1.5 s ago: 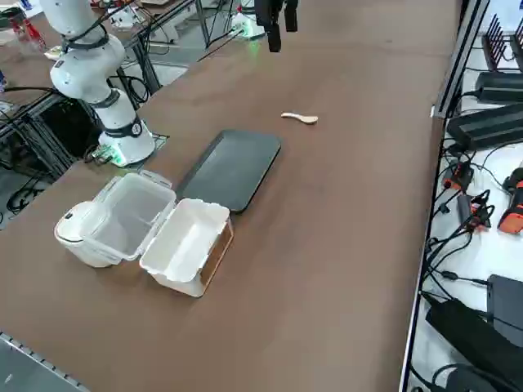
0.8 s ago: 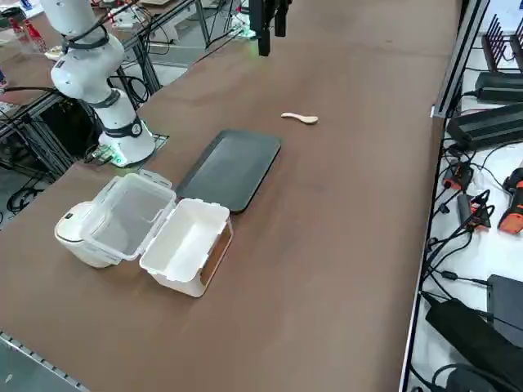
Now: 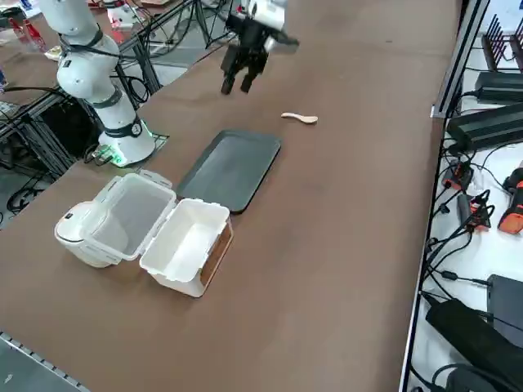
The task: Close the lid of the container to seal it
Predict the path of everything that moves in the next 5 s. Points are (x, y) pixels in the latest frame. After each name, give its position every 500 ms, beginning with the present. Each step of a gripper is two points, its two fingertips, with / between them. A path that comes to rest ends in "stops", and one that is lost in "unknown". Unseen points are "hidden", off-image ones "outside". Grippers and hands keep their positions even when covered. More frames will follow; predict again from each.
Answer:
translucent hinged container lid: (129, 216) (129, 216) (129, 216) (129, 216) (129, 216) (129, 216) (129, 215) (130, 211) (136, 211) (159, 222) (182, 233)
gripper: (224, 94)/(244, 93) (195, 130)/(214, 135) (185, 142)/(194, 146) (172, 158)/(173, 158) (154, 172)/(155, 173) (141, 185)/(142, 186) (128, 201)/(129, 202) (130, 202)/(131, 203) (137, 194)/(138, 195) (144, 185)/(145, 186) (165, 158)/(166, 158)

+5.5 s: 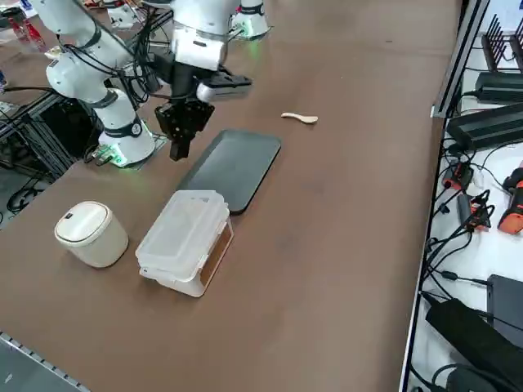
gripper: (178, 158)/(179, 157) (186, 174)/(187, 173) (195, 201)/(196, 201) (203, 217)/(204, 216) (203, 220)/(204, 219) (203, 219)/(203, 219) (204, 224)/(204, 223) (205, 228)/(206, 227) (205, 228)/(206, 227) (205, 228)/(206, 227) (202, 214)/(203, 214)

